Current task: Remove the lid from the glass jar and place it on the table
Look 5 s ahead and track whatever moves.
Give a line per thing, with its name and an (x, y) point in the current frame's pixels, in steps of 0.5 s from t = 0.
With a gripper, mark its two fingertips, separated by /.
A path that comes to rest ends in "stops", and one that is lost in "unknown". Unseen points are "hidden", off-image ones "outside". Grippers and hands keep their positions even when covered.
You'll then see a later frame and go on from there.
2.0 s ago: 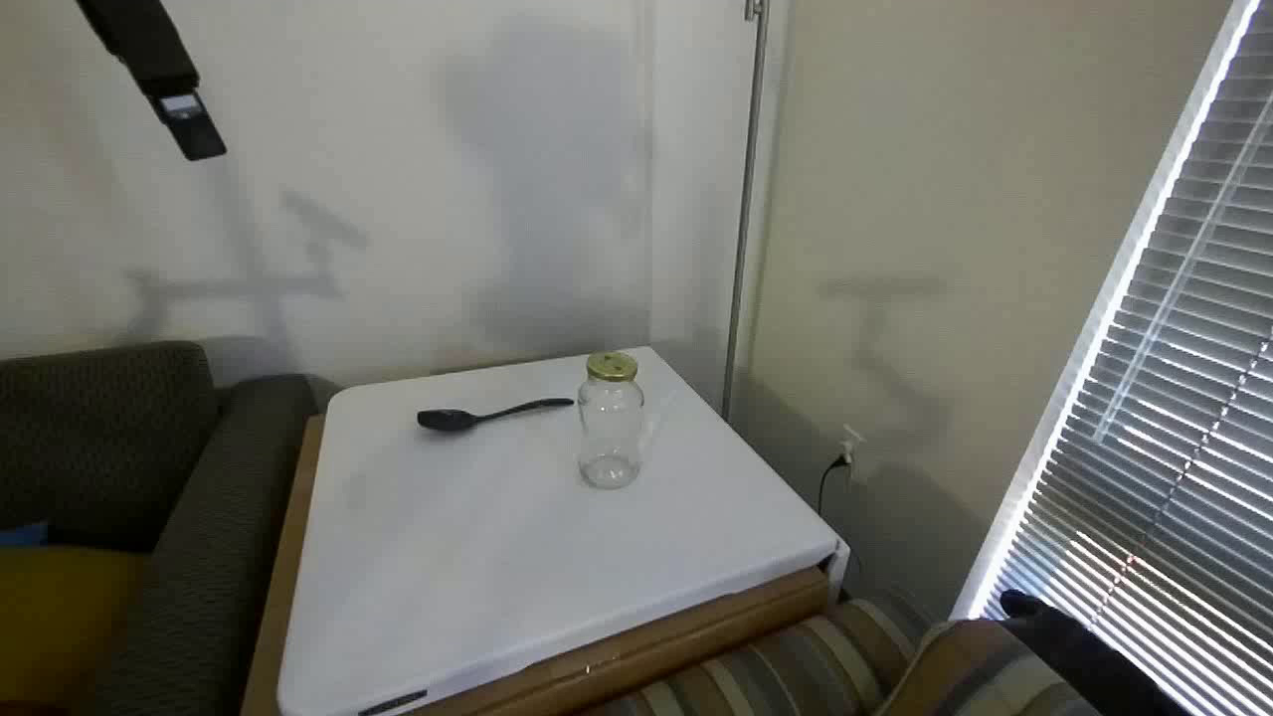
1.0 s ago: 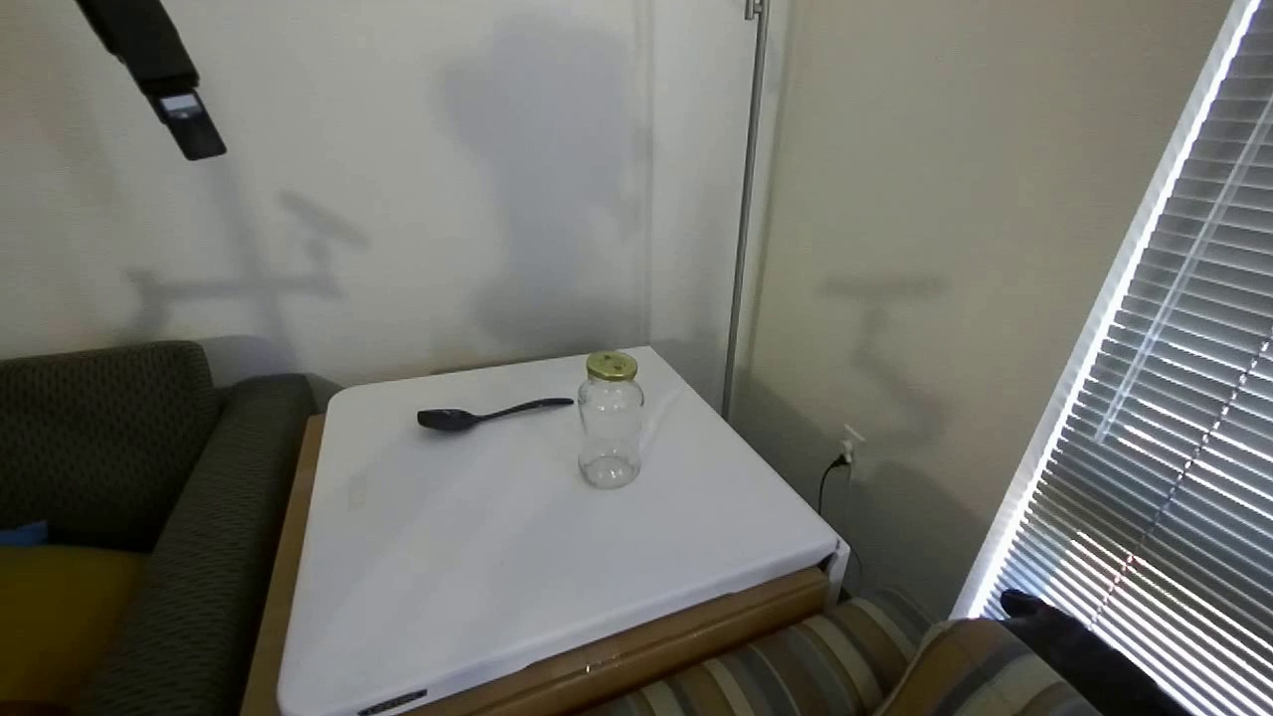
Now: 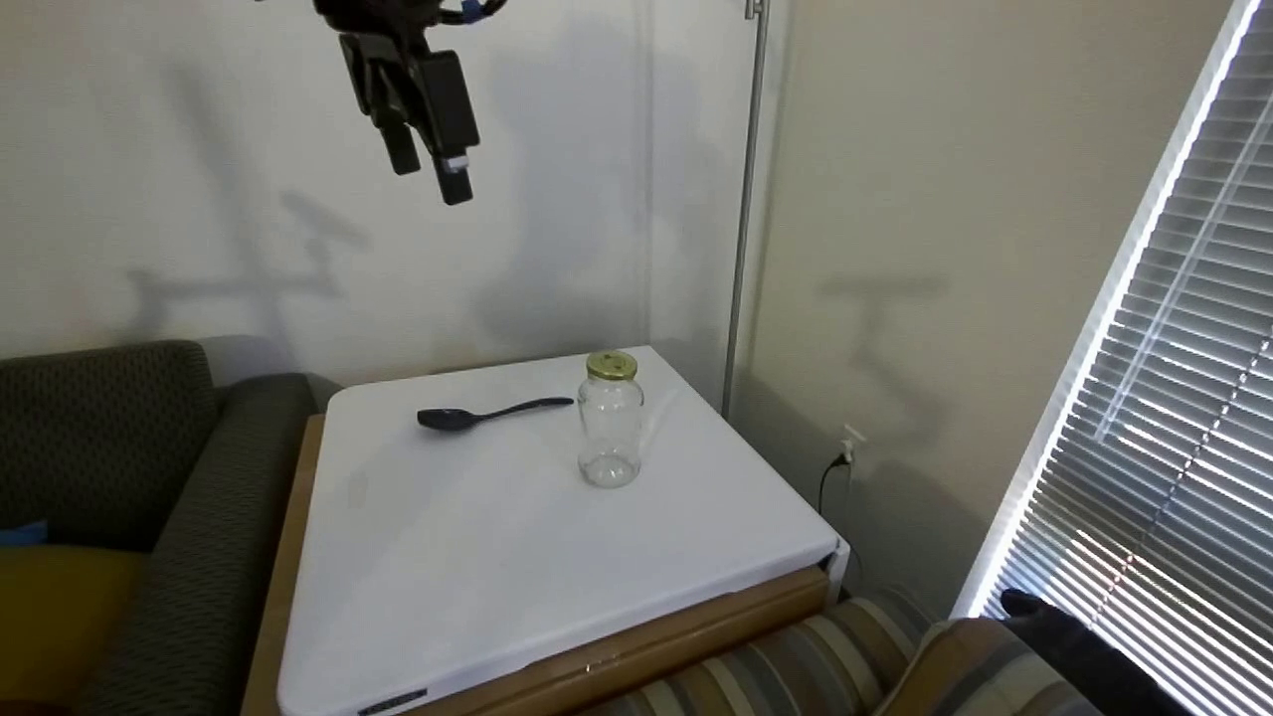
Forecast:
gripper: (460, 196)/(411, 171) (490, 207)/(441, 183) (509, 225)/(458, 201) (591, 260)/(540, 238) (636, 285)/(586, 263) (650, 316)/(603, 293) (645, 342)/(603, 316) (639, 363)/(600, 336) (636, 376)/(598, 348) (633, 383)/(597, 355) (629, 383)/(602, 361)

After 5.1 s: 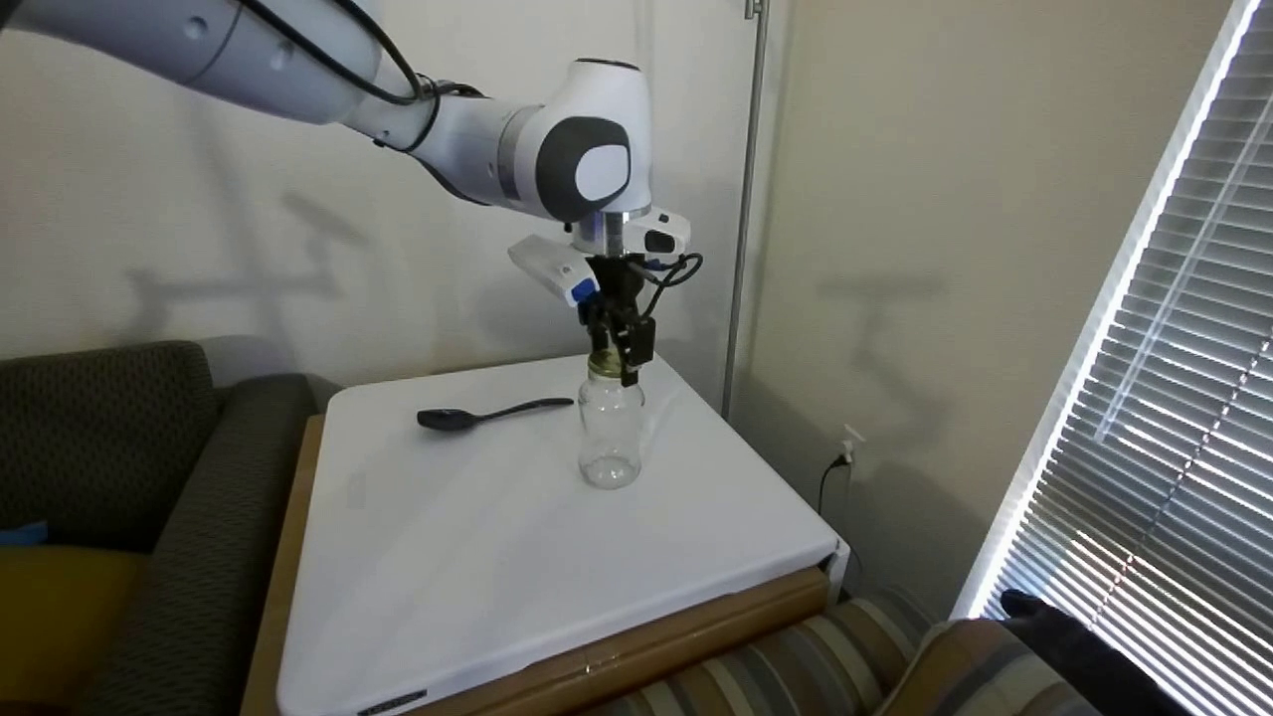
gold jar lid: (611, 364) (609, 334) (577, 266) (539, 278) (524, 288) (524, 288) (537, 314) (548, 376) (520, 414) (489, 451) (464, 481)
gripper: (630, 382)/(602, 360) (628, 355)/(600, 334) (600, 284)/(568, 269) (568, 292)/(539, 276) (543, 308)/(515, 291) (547, 304)/(519, 288) (554, 326)/(532, 312) (566, 392)/(550, 372) (510, 428)/(497, 403) (484, 468)/(474, 439) (472, 500)/(464, 470)

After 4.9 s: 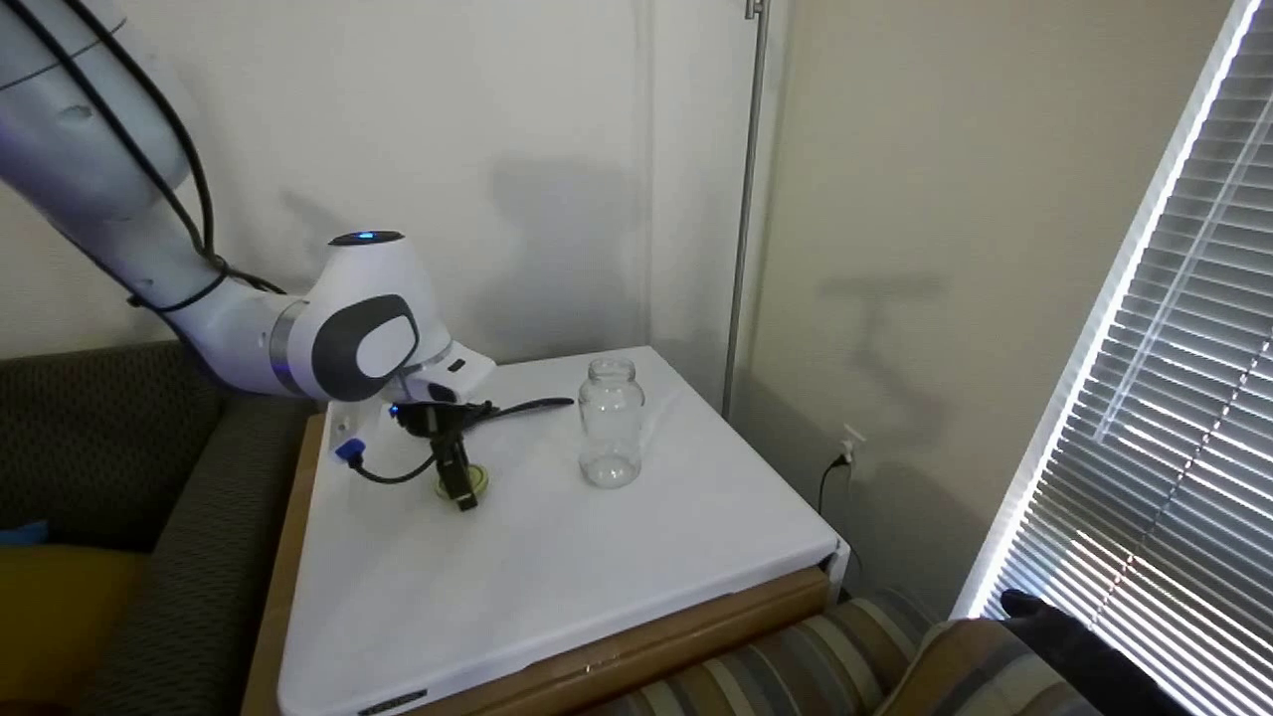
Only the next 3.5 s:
gripper: (470, 502)/(462, 471) (487, 489)/(476, 460) (486, 487)/(474, 460) (478, 488)/(466, 462) (472, 491)/(456, 457) (474, 476)/(455, 445) (489, 409)/(468, 386) (487, 376)/(465, 355)

